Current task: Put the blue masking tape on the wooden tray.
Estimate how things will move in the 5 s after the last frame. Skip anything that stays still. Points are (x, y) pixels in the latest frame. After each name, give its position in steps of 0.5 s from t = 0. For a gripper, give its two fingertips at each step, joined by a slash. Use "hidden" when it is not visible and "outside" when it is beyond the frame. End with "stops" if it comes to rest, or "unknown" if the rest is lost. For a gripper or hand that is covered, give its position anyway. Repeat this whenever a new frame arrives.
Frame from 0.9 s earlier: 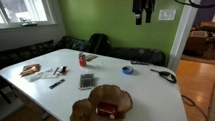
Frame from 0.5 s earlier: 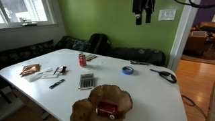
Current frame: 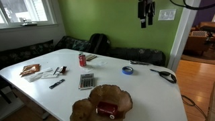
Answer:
gripper: (150, 25)/(144, 28) (143, 40)/(141, 43) (130, 53)/(129, 58) (121, 64)/(119, 69) (124, 59)/(120, 64) (125, 62)/(121, 66) (122, 60)/(118, 65) (123, 59)/(118, 64) (132, 62)/(127, 68) (134, 63)/(128, 68) (124, 62)/(119, 65)

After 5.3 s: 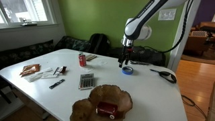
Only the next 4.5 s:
blue masking tape roll: (128, 70) (128, 70) (128, 71) (124, 72) (111, 72) (100, 74) (99, 80) (105, 83) (112, 88) (112, 94)
gripper: (126, 65)/(121, 67) (129, 68)/(124, 71) (128, 72)/(125, 74) (126, 73)/(126, 74) (114, 68)/(114, 69) (99, 77)/(99, 78) (99, 79)/(99, 80) (104, 84)/(104, 85) (113, 90)/(113, 91) (111, 90)/(110, 92)

